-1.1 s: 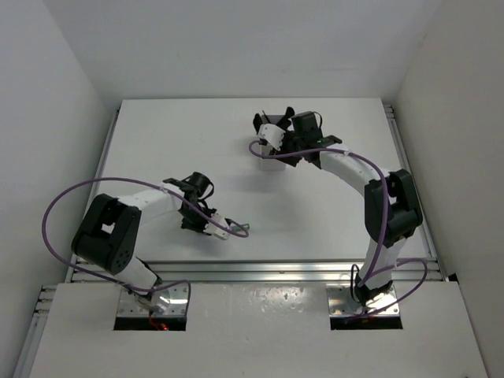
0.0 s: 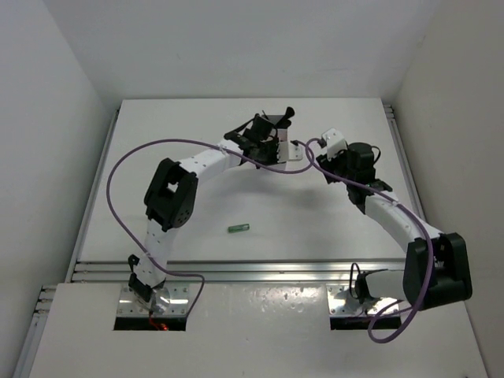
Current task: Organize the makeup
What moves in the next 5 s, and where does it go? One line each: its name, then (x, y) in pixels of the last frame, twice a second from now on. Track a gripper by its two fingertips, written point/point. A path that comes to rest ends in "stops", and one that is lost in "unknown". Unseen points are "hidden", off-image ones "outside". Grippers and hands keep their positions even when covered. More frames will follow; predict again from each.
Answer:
robot's left gripper: (272, 157)/(272, 162) (280, 144)/(280, 149) (276, 146)/(277, 157) (261, 120)/(268, 137) (168, 146)/(185, 154) (154, 188)/(173, 192) stops
robot's right gripper: (323, 166)/(335, 159) (326, 171)/(338, 162) (323, 179)/(336, 167) (305, 186)/(317, 168) (246, 216)/(244, 196) (234, 234)/(231, 222) (239, 209)/(239, 205) (266, 138)/(267, 134) (270, 143)/(271, 139) (267, 155)/(268, 151) (266, 156)/(268, 147)

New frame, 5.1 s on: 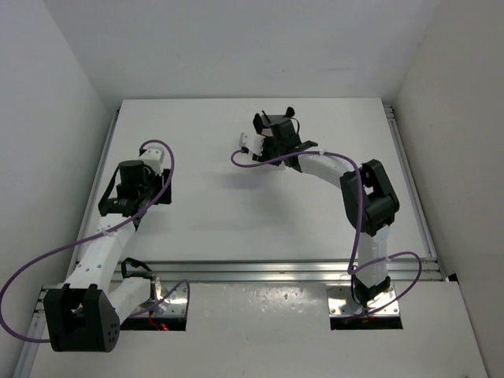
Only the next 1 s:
robot's right gripper: (266, 156)/(268, 147) (283, 153)/(298, 133) (357, 187)/(384, 197)

